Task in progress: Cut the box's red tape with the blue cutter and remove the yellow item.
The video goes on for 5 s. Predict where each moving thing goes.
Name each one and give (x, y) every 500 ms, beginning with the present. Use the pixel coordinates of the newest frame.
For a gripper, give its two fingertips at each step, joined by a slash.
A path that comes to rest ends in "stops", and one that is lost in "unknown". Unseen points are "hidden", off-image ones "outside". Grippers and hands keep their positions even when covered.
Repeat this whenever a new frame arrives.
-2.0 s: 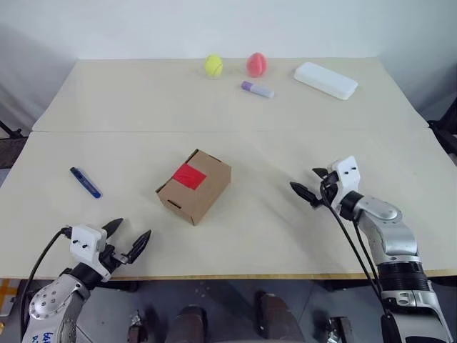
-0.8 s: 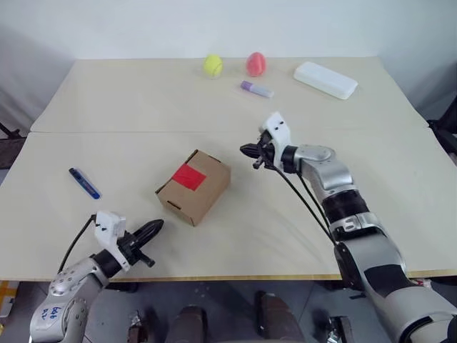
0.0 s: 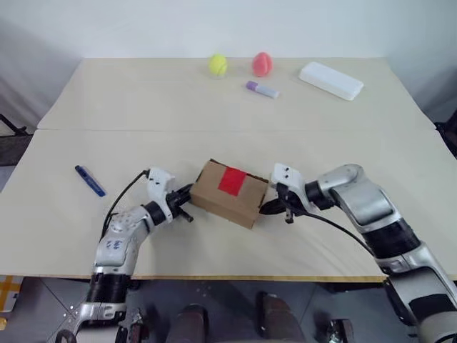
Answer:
cardboard box with red tape: (229, 193) (257, 194) (262, 200) (262, 200) (262, 200) (257, 199) stops
blue cutter: (91, 181) (91, 181) (91, 181) (91, 181) (87, 182) (84, 184) (84, 184) (84, 184) (82, 184) (91, 184) (120, 184)
left gripper: (194, 184)/(196, 186) (222, 177)/(224, 179) (228, 180)/(229, 183) (195, 185)/(198, 189) (149, 169)/(176, 185) (60, 199)/(103, 200) (49, 198)/(89, 190) (67, 194)/(98, 185) (76, 194)/(93, 188) (92, 193)/(97, 192) (116, 193)/(121, 195)
right gripper: (259, 212)/(261, 209) (281, 221)/(283, 218) (288, 227)/(289, 224) (329, 204)/(344, 192) (303, 149)/(324, 131) (277, 146)/(293, 127) (263, 152)/(274, 129) (261, 153)/(273, 129) (262, 153)/(274, 130) (260, 155)/(272, 132) (256, 159)/(265, 139)

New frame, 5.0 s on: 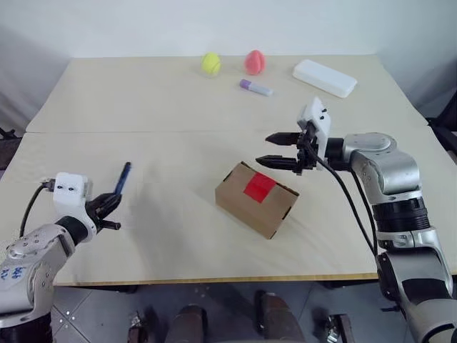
blue cutter: (120, 184) (171, 227) (170, 259) (175, 259) (177, 257) (179, 256) (179, 253) (179, 252) (179, 252) (178, 252) (180, 249)
left gripper: (116, 193)/(121, 195) (159, 230)/(161, 237) (160, 256)/(160, 264) (164, 257)/(164, 266) (166, 255)/(166, 264) (169, 254)/(169, 262) (169, 251)/(169, 259) (169, 250)/(169, 259) (169, 250)/(169, 259) (169, 250)/(169, 259) (172, 247)/(172, 256)
right gripper: (256, 159)/(265, 139) (226, 166)/(228, 164) (199, 244)/(201, 242) (201, 249)/(202, 247) (199, 250)/(200, 247) (199, 254)/(200, 251) (191, 255)/(192, 251) (191, 248)/(192, 246) (202, 247)/(203, 245) (190, 249)/(191, 247) (186, 238)/(188, 235)

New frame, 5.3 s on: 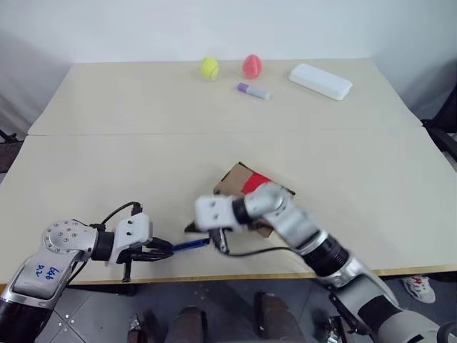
blue cutter: (181, 247) (192, 211) (207, 174) (221, 136) (224, 132) (228, 126) (240, 113) (266, 127) (278, 144) (280, 154) (282, 165)
left gripper: (174, 246)/(174, 254) (182, 212)/(183, 220) (195, 177)/(197, 183) (208, 142)/(211, 147) (185, 136)/(196, 149) (156, 128)/(179, 151) (174, 155)/(191, 179) (222, 181)/(227, 193) (239, 187)/(240, 190) (240, 184)/(242, 188) (242, 181)/(243, 185)
right gripper: (184, 231)/(186, 228) (201, 192)/(200, 183) (202, 171)/(201, 164) (204, 151)/(202, 145) (212, 141)/(211, 137) (221, 130)/(220, 126) (237, 115)/(236, 111) (262, 128)/(262, 124) (272, 146)/(274, 141) (274, 157)/(276, 152) (277, 168)/(278, 162)

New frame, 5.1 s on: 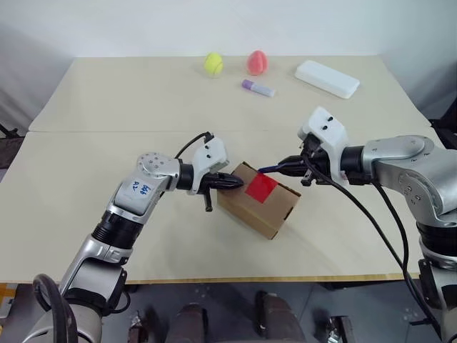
blue cutter: (283, 167) (279, 161) (276, 159) (275, 158) (275, 162) (277, 163) (284, 167) (290, 170) (293, 168) (293, 173) (288, 171)
right gripper: (277, 170)/(278, 164) (275, 164)/(277, 157) (271, 162)/(273, 156) (271, 161)/(273, 154) (271, 165)/(273, 158) (274, 166)/(276, 159) (281, 169)/(283, 163) (287, 173)/(289, 167) (290, 171)/(292, 166) (289, 176)/(291, 171) (283, 174)/(285, 168)

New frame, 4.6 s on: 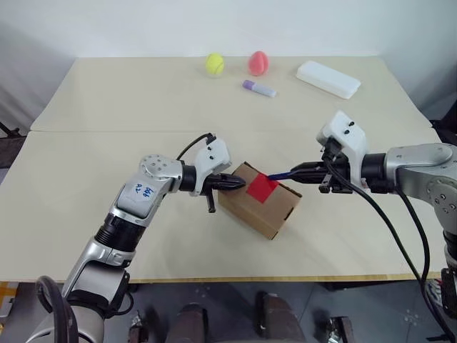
cardboard box with red tape: (258, 199) (256, 196) (253, 194) (252, 192) (253, 191) (258, 192) (258, 193) (256, 191) (254, 191) (250, 191) (249, 191)
blue cutter: (293, 174) (286, 170) (279, 166) (276, 164) (278, 164) (296, 170) (316, 175) (353, 167) (347, 205) (343, 203) (341, 202)
left gripper: (244, 181)/(246, 185) (245, 181)/(246, 185) (246, 181)/(246, 185) (246, 181)/(246, 185) (246, 182)/(246, 186) (246, 181)/(247, 185) (246, 179)/(247, 183) (245, 178)/(247, 182) (239, 178)/(240, 181) (224, 188)/(225, 192) (238, 218)/(239, 222)
right gripper: (289, 177)/(291, 171) (281, 173)/(283, 167) (274, 169)/(276, 162) (271, 167)/(274, 161) (273, 167)/(276, 161) (293, 174)/(295, 168) (313, 178)/(316, 171) (351, 168)/(358, 162) (343, 185)/(367, 178) (319, 162)/(332, 153) (283, 171)/(284, 169)

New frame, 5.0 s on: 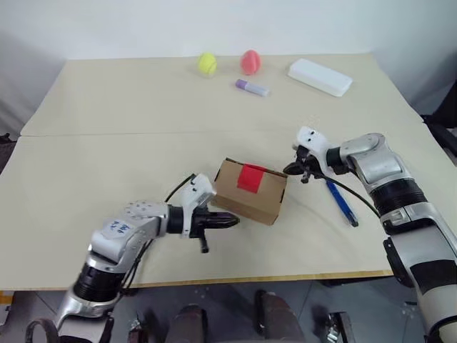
cardboard box with red tape: (249, 191) (241, 177) (242, 187) (238, 192) (236, 200) (241, 201) (245, 202) (248, 202) (254, 203) stops
left gripper: (238, 218)/(239, 222) (217, 194)/(218, 198) (214, 194)/(214, 197) (213, 191)/(213, 195) (209, 197)/(209, 201) (207, 191)/(209, 194) (231, 185)/(231, 188) (241, 187)/(243, 191) stops
right gripper: (283, 171)/(284, 169) (267, 199)/(268, 195) (266, 209)/(267, 207) (267, 196)/(268, 193) (259, 198)/(260, 194) (265, 194)/(266, 191) (267, 183)/(281, 162) (271, 193)/(289, 167) (289, 213)/(303, 186) (286, 212)/(297, 195) (266, 209)/(267, 206)

